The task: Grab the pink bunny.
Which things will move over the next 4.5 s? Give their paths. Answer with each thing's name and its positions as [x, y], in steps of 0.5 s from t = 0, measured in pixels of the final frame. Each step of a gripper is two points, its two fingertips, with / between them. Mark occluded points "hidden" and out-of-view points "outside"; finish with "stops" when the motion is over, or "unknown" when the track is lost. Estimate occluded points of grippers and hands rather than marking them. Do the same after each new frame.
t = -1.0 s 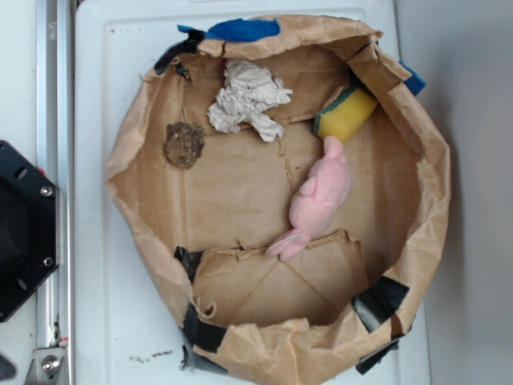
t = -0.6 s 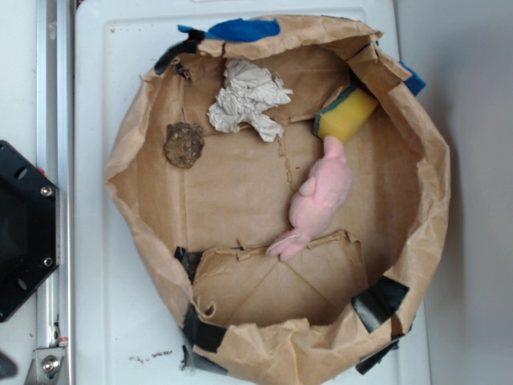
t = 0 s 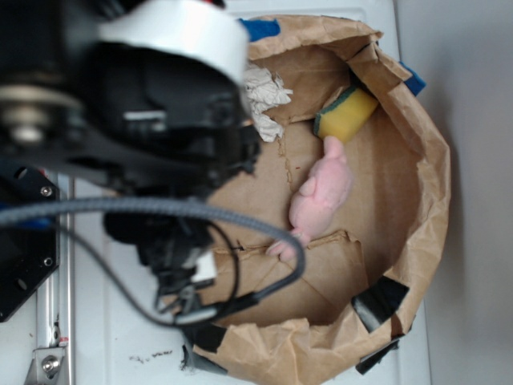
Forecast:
pink plush bunny: [317, 198] [317, 198] [317, 198] [317, 198] [317, 198] [317, 198] [317, 198] [317, 198] [313, 199] [305, 200]
black robot gripper: [186, 261]/[228, 156] [253, 242]/[267, 138] [256, 249]/[256, 148] [291, 225]/[287, 135] [304, 220]/[294, 135] [313, 217]/[306, 133] [323, 219]/[309, 140] [334, 223]/[309, 150] [337, 224]/[306, 160] [327, 221]/[300, 170]

